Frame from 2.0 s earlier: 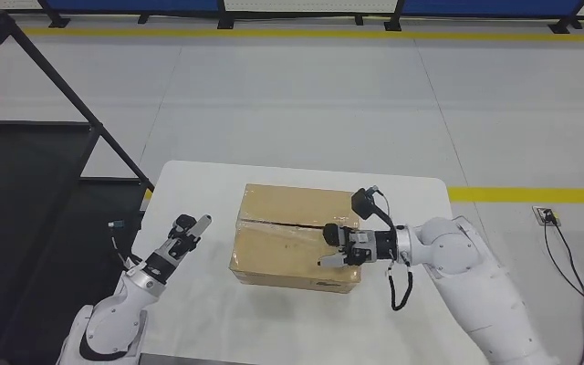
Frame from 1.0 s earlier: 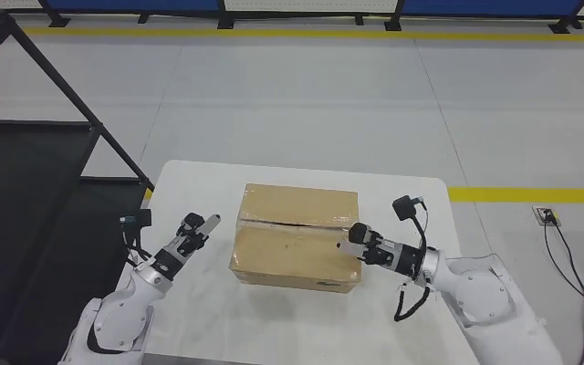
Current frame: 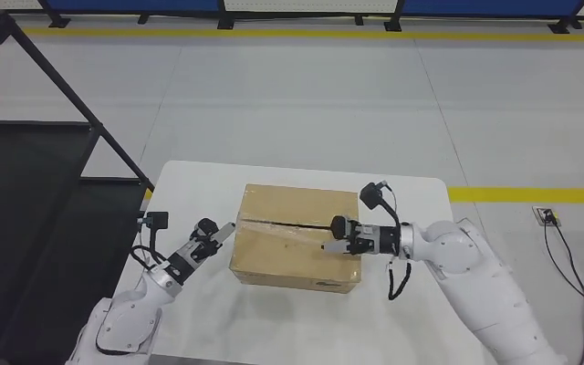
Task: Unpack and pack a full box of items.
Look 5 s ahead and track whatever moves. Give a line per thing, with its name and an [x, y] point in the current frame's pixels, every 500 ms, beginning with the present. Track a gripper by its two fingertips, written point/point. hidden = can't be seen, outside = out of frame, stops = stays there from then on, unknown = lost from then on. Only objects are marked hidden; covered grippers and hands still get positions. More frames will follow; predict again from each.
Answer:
brown cardboard box: [297, 237] [301, 239] [308, 238] [314, 237] stops
clear tape strip: [296, 235] [299, 237] [304, 235] [309, 232] [312, 231] [312, 232] [313, 233] stops
robot's left gripper: [212, 223]/[234, 225] [226, 231]/[247, 233] [248, 230]/[268, 225] [247, 234]/[265, 229] [247, 233]/[264, 227] [251, 236]/[270, 231] [251, 238]/[270, 233] [257, 239]/[277, 235] [258, 238]/[279, 232] [279, 238]/[300, 218] [290, 233]/[308, 210]
robot's right gripper: [323, 248]/[333, 224] [329, 266]/[330, 236] [332, 271]/[332, 237] [339, 246]/[346, 216] [347, 223]/[364, 201] [355, 227]/[370, 210] [349, 226]/[359, 210] [354, 255]/[356, 226] [350, 264]/[360, 227] [352, 274]/[360, 232] [353, 268]/[362, 226]

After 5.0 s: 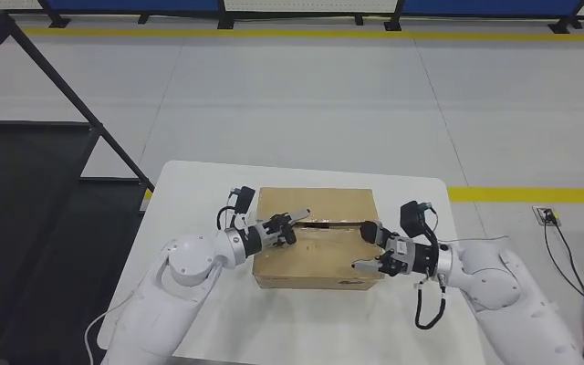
clear tape strip: [314, 236] [314, 236] [313, 236] [313, 236] [312, 237] [311, 235] [311, 234] [310, 233] [308, 229] [302, 220] [297, 212]
robot's left gripper: [290, 233]/[308, 210] [268, 229]/[279, 208] [241, 230]/[245, 209] [241, 233]/[246, 213] [243, 233]/[249, 214] [236, 230]/[240, 211] [232, 226]/[233, 207] [252, 212]/[257, 194] [266, 218]/[272, 199] [262, 219]/[267, 200] [250, 213]/[248, 193]
robot's right gripper: [353, 268]/[362, 226] [359, 257]/[374, 220] [359, 258]/[376, 219] [346, 272]/[376, 222] [347, 261]/[357, 242] [350, 239]/[350, 239] [348, 228]/[349, 228] [349, 232]/[349, 232] [348, 226]/[348, 225] [338, 212]/[339, 212] [325, 202]/[326, 201]

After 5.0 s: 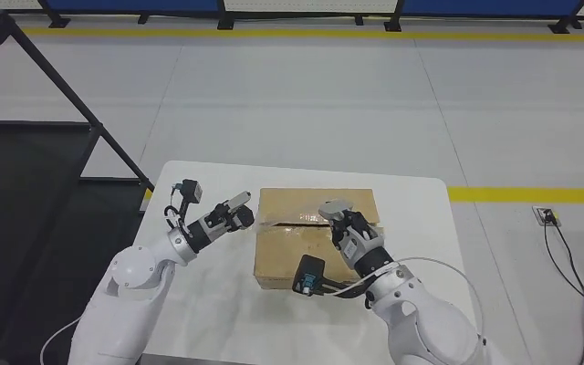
clear tape strip: [297, 212] [291, 204] [289, 203] [291, 203] [293, 201] [296, 208] [300, 216] [301, 220] [300, 222] [300, 225] [299, 229]
robot's left gripper: [250, 213]/[248, 193] [231, 222]/[228, 206] [243, 224]/[256, 217] [257, 219]/[258, 219] [249, 216]/[249, 216] [234, 212]/[235, 212] [239, 214]/[239, 214] [246, 215]/[246, 215] [241, 218]/[251, 214] [228, 218]/[243, 210] [228, 213]/[240, 208]
robot's right gripper: [325, 202]/[326, 201] [312, 196]/[312, 196] [307, 196]/[307, 196] [311, 197]/[311, 197] [321, 191]/[321, 191] [337, 182]/[337, 182] [344, 204]/[344, 204] [347, 221]/[347, 221] stops

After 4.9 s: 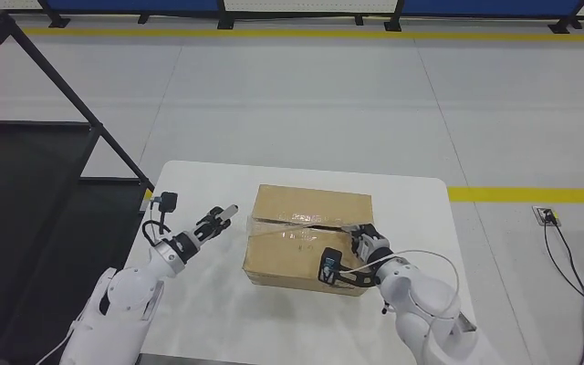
robot's left gripper: [223, 214]/[236, 207] [257, 215]/[269, 212] [268, 213]/[278, 203] [270, 213]/[280, 204] [270, 213]/[281, 205] [271, 213]/[281, 205] [272, 213]/[282, 206] [252, 203]/[258, 199] [228, 210]/[231, 204] [228, 212]/[230, 206] [225, 215]/[227, 209]
robot's right gripper: [347, 223]/[347, 223] [344, 221]/[344, 221] [346, 224]/[347, 223] [346, 235]/[349, 218] [353, 246]/[371, 197] [366, 225]/[415, 186] [346, 239]/[397, 195] [342, 221]/[352, 211] [359, 201]/[359, 201] [345, 232]/[345, 232] [343, 228]/[343, 229]

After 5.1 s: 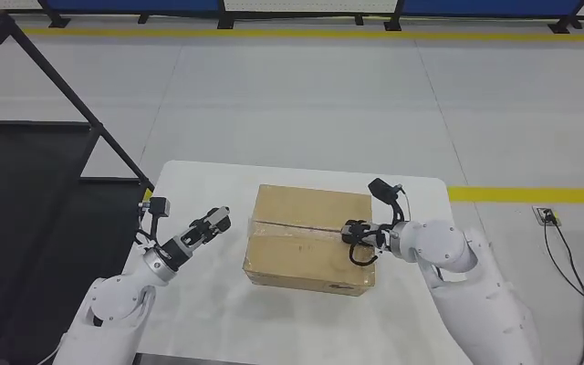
robot's left gripper: [225, 215]/[226, 208] [220, 215]/[220, 208] [209, 216]/[207, 209] [197, 222]/[192, 215] [188, 225]/[183, 218] [191, 225]/[185, 219] [197, 225]/[193, 218] [202, 224]/[199, 218] [205, 224]/[203, 219] [198, 220]/[194, 214] unknown
robot's right gripper: [341, 229]/[341, 229] [320, 226]/[320, 226] [289, 225]/[289, 225] [258, 223]/[258, 224] [242, 224]/[242, 224] [248, 223]/[249, 223] [284, 231]/[284, 231] [324, 230]/[324, 230] [357, 232]/[357, 233] [416, 225]/[416, 226] unknown

